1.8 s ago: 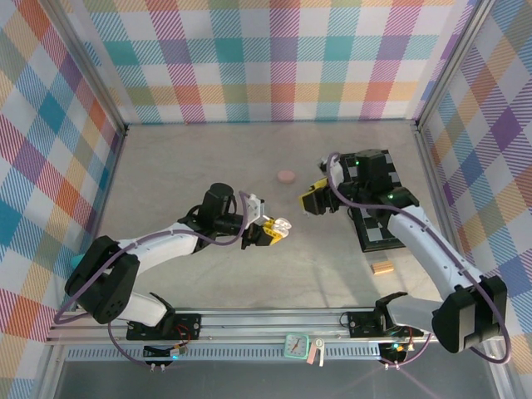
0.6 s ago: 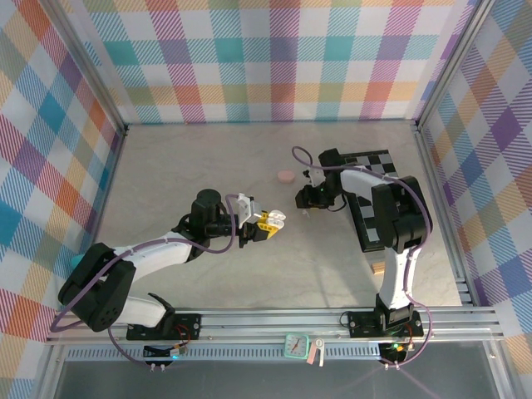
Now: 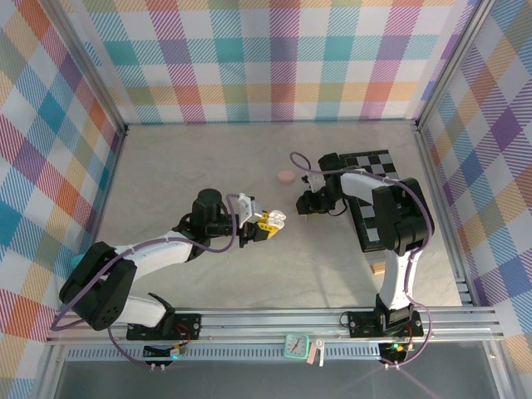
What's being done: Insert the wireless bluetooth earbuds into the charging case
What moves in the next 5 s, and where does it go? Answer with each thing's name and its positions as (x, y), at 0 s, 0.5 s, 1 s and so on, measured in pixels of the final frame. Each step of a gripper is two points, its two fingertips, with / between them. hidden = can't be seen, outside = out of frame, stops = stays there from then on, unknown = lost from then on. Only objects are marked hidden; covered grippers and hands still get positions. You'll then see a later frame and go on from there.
white charging case: (276, 219) (276, 219) (277, 218) (278, 216) (280, 212) (281, 209) (280, 208) stops
white earbud: (305, 214) (305, 216) (304, 218) (304, 214) (298, 206) (293, 207) (289, 207) stops
white earbud: (278, 223) (279, 222) (279, 221) (280, 220) (282, 215) (283, 212) (282, 211) stops
robot's left gripper: (276, 223)/(276, 227) (276, 222)/(277, 226) (277, 221)/(277, 226) (277, 220)/(278, 224) (280, 216)/(281, 220) (281, 213)/(282, 217) (282, 212)/(283, 216) stops
robot's right gripper: (298, 213)/(305, 213) (299, 217)/(304, 217) (302, 218)/(305, 217) (305, 209)/(308, 208) (298, 201)/(301, 198) (292, 205)/(295, 202) (288, 208)/(291, 205) stops

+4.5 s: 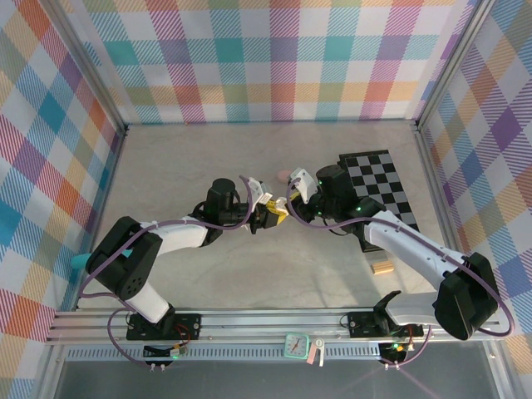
white charging case: (280, 205) (280, 204) (280, 204) (280, 204) (280, 204) (281, 202) (281, 201) (276, 197) (254, 190) (223, 184) (210, 184)
white earbud: (287, 204) (287, 204) (285, 206) (283, 207) hidden hidden hidden hidden (244, 225) stops
white earbud: (281, 209) (281, 208) (280, 207) (279, 206) (278, 204) (278, 203) (278, 201) (274, 197) (252, 191) (221, 186) (208, 186)
robot's left gripper: (283, 210)/(284, 213) (282, 209)/(284, 213) (282, 210)/(283, 214) (282, 210)/(283, 214) (283, 208)/(284, 212) (283, 206)/(284, 210) (281, 205)/(282, 209) (280, 203)/(281, 207) (252, 192)/(254, 195) (223, 187)/(227, 190) (212, 189)/(216, 191)
robot's right gripper: (285, 204)/(288, 201) (285, 205)/(288, 202) (285, 206)/(288, 203) (283, 212)/(286, 208) (286, 210)/(295, 202) (282, 208)/(297, 198) (286, 207)/(302, 198) (288, 208)/(303, 198) (282, 203)/(297, 199) (254, 203)/(266, 201) (237, 214)/(246, 211)

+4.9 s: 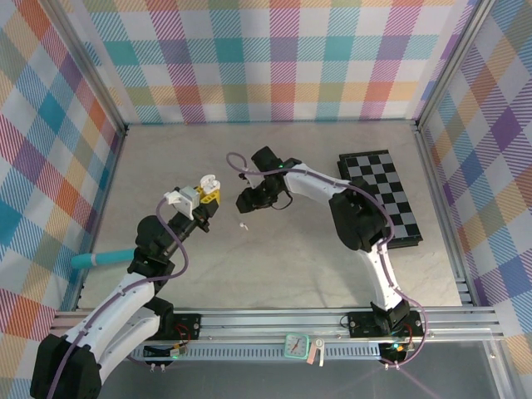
white charging case: (209, 184) (210, 185) (211, 186) (212, 186) (213, 186) (219, 187) (235, 189) (250, 191) (265, 193) stops
white earbud: (244, 225) (243, 226) (243, 227) (242, 229) (243, 230) (250, 226) (265, 215) (276, 204) (274, 195) (271, 192) (270, 191)
white earbud: (208, 185) (209, 186) (210, 187) (210, 188) (211, 188) (217, 189) (233, 191) (248, 192) (263, 193) stops
robot's left gripper: (212, 187)/(216, 190) (214, 190)/(218, 192) (214, 190)/(218, 193) (215, 190)/(219, 193) (215, 190)/(219, 193) (215, 190)/(219, 193) (226, 194)/(230, 196) (252, 196)/(255, 199) (267, 198)/(270, 201) stops
robot's right gripper: (239, 211)/(249, 209) (236, 222)/(244, 219) (236, 225)/(243, 222) (238, 228)/(243, 226) (239, 228)/(243, 226) (245, 228)/(248, 226) (265, 217)/(268, 215) (274, 196)/(278, 195) (273, 190)/(277, 188) (270, 185)/(273, 184) (269, 187)/(272, 186)

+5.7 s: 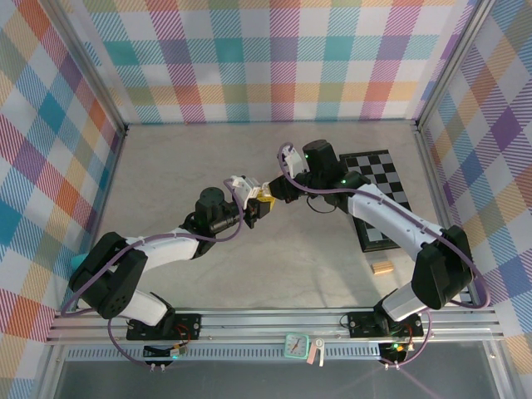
white charging case: (266, 190) (268, 190) (270, 193) (272, 198) (272, 201) (276, 205) (280, 207) (283, 206) (286, 207) stops
robot's left gripper: (271, 195)/(274, 198) (271, 195)/(274, 198) (274, 196)/(276, 200) (274, 201)/(276, 206) (273, 201)/(275, 205) (278, 207)/(279, 211) (279, 211)/(280, 216) (269, 199)/(278, 222) (258, 206)/(271, 231) (241, 196)/(259, 217) (183, 193)/(212, 198)
robot's right gripper: (268, 188)/(271, 186) (270, 190)/(276, 186) (273, 183)/(285, 178) (272, 185)/(286, 180) (277, 189)/(290, 180) (279, 212)/(285, 194) (279, 212)/(280, 205) (281, 202)/(284, 198) (285, 208)/(289, 208) (290, 199)/(305, 199) (343, 191)/(372, 190)

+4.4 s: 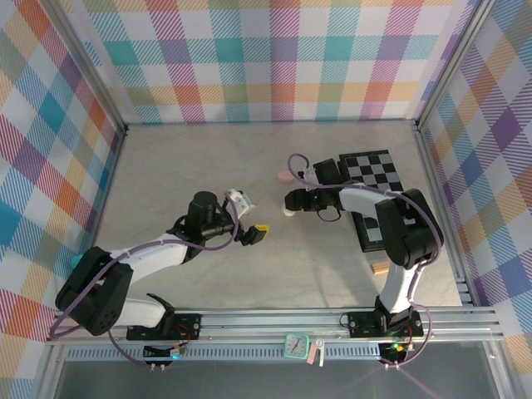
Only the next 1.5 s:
robot's left gripper: (251, 201)/(267, 225) (191, 189)/(220, 197) (171, 203)/(199, 203) (170, 195)/(197, 193)
robot's right gripper: (287, 204)/(298, 204) (335, 184)/(362, 183) (357, 194)/(385, 196) (353, 192)/(381, 194)

